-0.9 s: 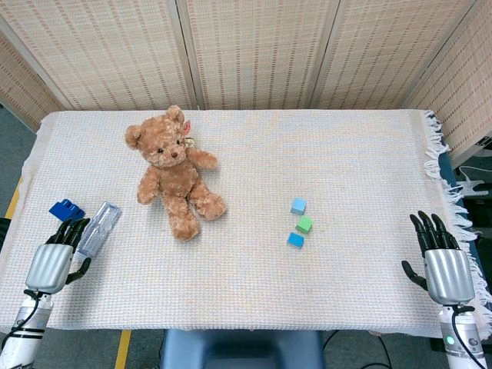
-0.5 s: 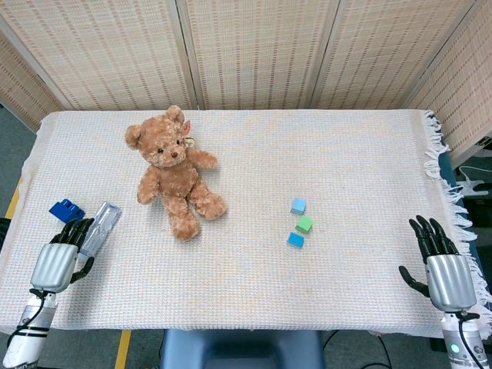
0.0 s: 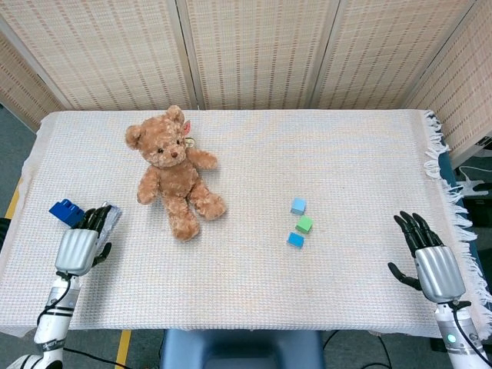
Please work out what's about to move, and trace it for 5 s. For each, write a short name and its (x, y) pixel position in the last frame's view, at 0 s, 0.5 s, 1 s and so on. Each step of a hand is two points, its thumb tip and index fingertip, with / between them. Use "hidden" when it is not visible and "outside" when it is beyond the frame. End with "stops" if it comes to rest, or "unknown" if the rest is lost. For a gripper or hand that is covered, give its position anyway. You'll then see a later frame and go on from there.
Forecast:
left robot hand: (109, 244)/(110, 206) (131, 223)/(131, 187) (141, 214)/(138, 178) (148, 206)/(143, 176) (148, 203)/(142, 179) (150, 204)/(143, 184) (152, 207)/(146, 187) (151, 205)/(146, 185) (153, 207)/(148, 187) (156, 209)/(151, 189) (149, 213)/(148, 181)
right robot hand: (390, 264)/(395, 216) (397, 264)/(409, 215) (393, 266)/(403, 218) (391, 268)/(400, 219) (391, 266)/(401, 218) (389, 266)/(399, 218) (387, 267)/(397, 218) stops

